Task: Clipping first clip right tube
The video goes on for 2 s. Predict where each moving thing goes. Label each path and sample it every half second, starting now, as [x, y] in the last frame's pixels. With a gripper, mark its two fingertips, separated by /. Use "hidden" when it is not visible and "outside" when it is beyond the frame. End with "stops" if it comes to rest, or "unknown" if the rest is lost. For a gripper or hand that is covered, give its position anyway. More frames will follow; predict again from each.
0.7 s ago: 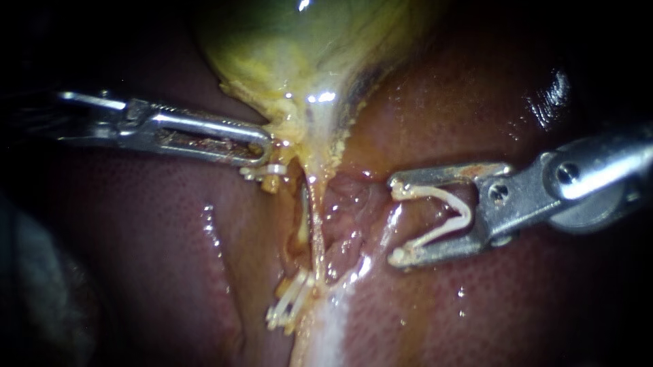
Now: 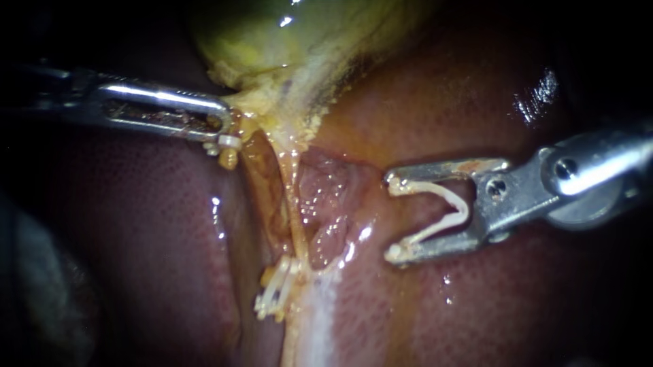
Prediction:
white surgical clip: [430, 218] [367, 227] [295, 241] [287, 278] [278, 294]
right gripper: [386, 176]/[387, 257] [339, 197]/[326, 261] [269, 214]/[252, 269] [253, 251]/[243, 310] [239, 271]/[234, 323]

